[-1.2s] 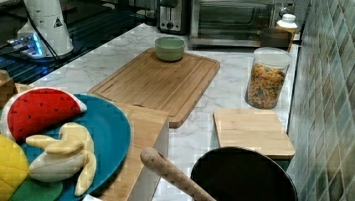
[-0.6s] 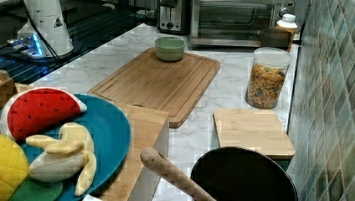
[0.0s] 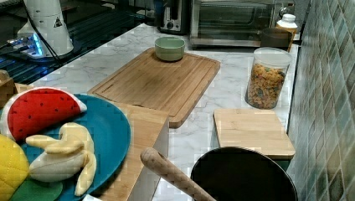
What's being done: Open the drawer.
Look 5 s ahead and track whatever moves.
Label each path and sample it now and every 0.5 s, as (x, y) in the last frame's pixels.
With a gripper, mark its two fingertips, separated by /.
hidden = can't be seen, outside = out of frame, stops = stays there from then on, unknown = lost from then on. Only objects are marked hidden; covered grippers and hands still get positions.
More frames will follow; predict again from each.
wooden drawer: (65, 139) (65, 139) (65, 139) (65, 139) (65, 139) (65, 139) (66, 138) (67, 137) (68, 135) (78, 123) (94, 104)
black robot gripper: (159, 26)/(174, 20) (144, 44)/(159, 37) (128, 63)/(145, 53) (112, 81)/(129, 70) (96, 99)/(114, 89) (91, 106)/(111, 98) (90, 108)/(111, 100) (91, 108)/(113, 100) (91, 109)/(114, 100) (102, 98)/(122, 91) (119, 81)/(134, 76)

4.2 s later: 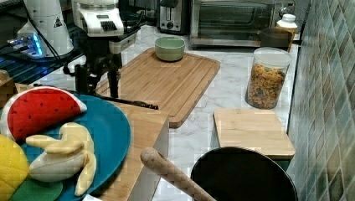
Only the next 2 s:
wooden drawer: (68, 135) (84, 115) (100, 96) (106, 88) (106, 88)
black robot gripper: (92, 109)/(115, 100) (108, 91)/(127, 85) (125, 74)/(139, 69) (132, 67)/(144, 63) (132, 67)/(144, 63)

